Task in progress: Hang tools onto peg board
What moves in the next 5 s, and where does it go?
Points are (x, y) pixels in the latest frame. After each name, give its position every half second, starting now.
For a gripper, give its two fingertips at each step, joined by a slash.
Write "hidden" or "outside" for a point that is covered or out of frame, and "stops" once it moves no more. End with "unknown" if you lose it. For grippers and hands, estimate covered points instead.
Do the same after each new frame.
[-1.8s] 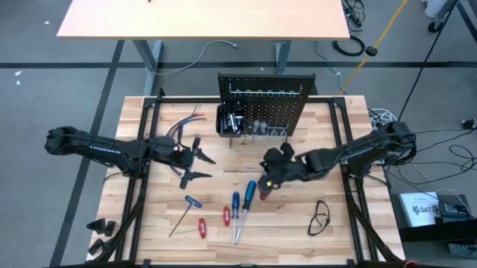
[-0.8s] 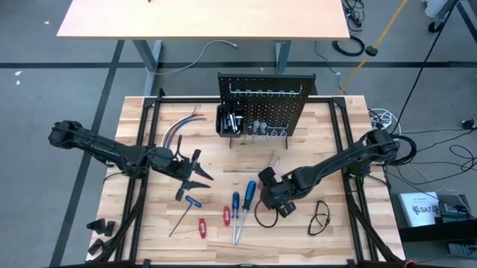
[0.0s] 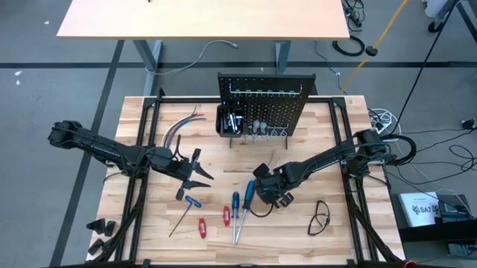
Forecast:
red-handled screwdriver: (269, 181) (267, 181) (264, 181) (271, 162) (282, 148) (290, 139) (287, 137) (284, 130) (281, 127) stops
robot's left gripper: (214, 179)/(211, 187) (213, 180)/(211, 187) (213, 172)/(212, 179) (214, 164)/(213, 171) stops
robot's right gripper: (269, 192)/(264, 186) (269, 195)/(266, 190) (261, 187)/(261, 181) (262, 160)/(266, 154) (276, 144)/(282, 140) (287, 137)/(291, 132) (289, 132)/(292, 127) (278, 124)/(283, 119) (275, 120)/(280, 116) (273, 121)/(278, 117) (272, 122)/(277, 118)

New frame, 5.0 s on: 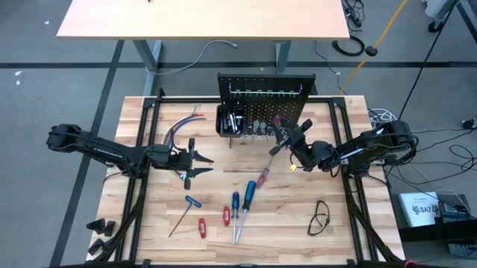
robot's right gripper: (272, 122)/(277, 118) (271, 121)/(276, 118) (267, 123)/(273, 120) (267, 127)/(273, 124) (270, 127)/(278, 123) (272, 133)/(282, 126) (276, 142)/(287, 134) (287, 144)/(288, 144) (299, 130)/(299, 130) (276, 161)/(276, 161) (279, 146)/(279, 146)

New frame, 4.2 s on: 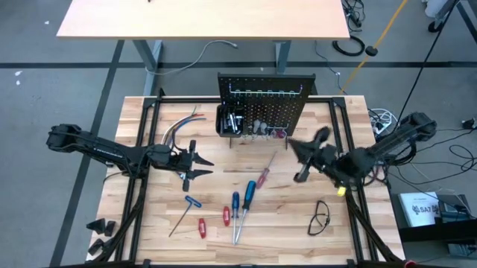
robot's right gripper: (288, 139)/(288, 139) (283, 155)/(283, 155) (278, 139)/(278, 139) (275, 133)/(275, 133) (278, 153)/(278, 153) (265, 178)/(265, 177) (264, 180)/(261, 172) (258, 186)/(254, 176) (264, 182)/(257, 173) (267, 183)/(259, 175) (268, 185)/(260, 178)

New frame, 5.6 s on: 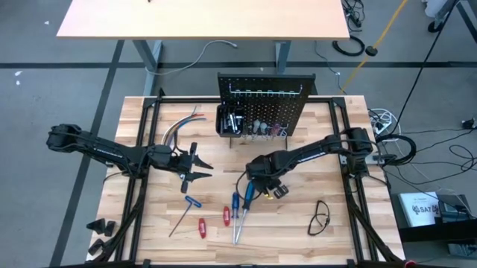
red-handled screwdriver: hidden (262, 173) (282, 143) (286, 137) (290, 130) (286, 131) (283, 132) stops
robot's right gripper: (270, 186)/(267, 182) (261, 178)/(260, 173) (277, 142)/(279, 138) (290, 126)/(294, 123) (287, 124)/(290, 121) (282, 125)/(285, 122) (279, 128)/(283, 125) (276, 132)/(285, 124) (276, 139)/(286, 127) (278, 155)/(284, 140) (275, 151)/(275, 150)

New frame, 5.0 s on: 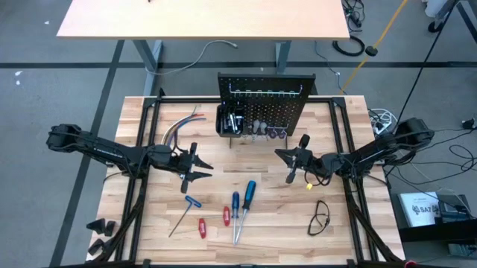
robot's left gripper: (213, 169)/(212, 176) (213, 170)/(212, 177) (213, 170)/(212, 177) (213, 170)/(212, 177) (213, 172)/(211, 179) (211, 187)/(209, 194) (217, 199)/(215, 206) (224, 206)/(223, 213) (240, 216)/(241, 222) (242, 211)/(244, 217) (243, 212)/(245, 218)
robot's right gripper: (275, 151)/(275, 150) (264, 141)/(264, 141) (267, 128)/(267, 128) (270, 133)/(270, 133) (269, 161)/(269, 161) (263, 178)/(263, 178) (248, 186)/(249, 181) (251, 206)/(253, 199) (256, 213)/(259, 208) stops

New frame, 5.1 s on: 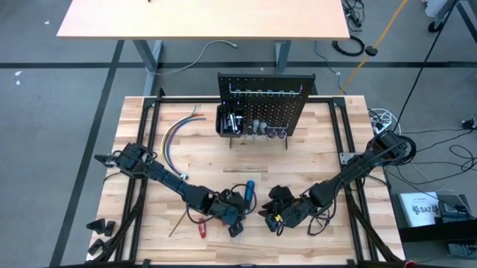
large blue and black screwdriver: (246, 209) (246, 208) (247, 208) (246, 208) (246, 208) (242, 204) (244, 204) (260, 205) (249, 184) (235, 162) (216, 129)
small blue screwdriver: (235, 214) (234, 213) (234, 213) (233, 212) (232, 210) (230, 206) hidden (224, 199) stops
red T-handle hex key: (218, 217) (218, 217) (218, 217) (218, 217) (218, 217) (217, 216) hidden (205, 198) stops
robot's left gripper: (242, 212)/(244, 218) (243, 209)/(245, 214) (243, 210)/(244, 215) (243, 208)/(244, 214) (241, 207)/(242, 213) (236, 203)/(237, 209) (243, 201)/(243, 203) (260, 207)/(260, 208) (267, 205)/(267, 207) (245, 173)/(246, 175) (212, 135)/(213, 137)
robot's right gripper: (258, 213)/(262, 208) (258, 212)/(261, 207) (252, 220)/(252, 220) (244, 214)/(244, 214) (245, 218)/(245, 218) (255, 208)/(255, 208) (264, 202)/(264, 202) (280, 204)/(280, 204) (296, 213)/(296, 213) (293, 213)/(293, 213) (287, 209)/(287, 209)

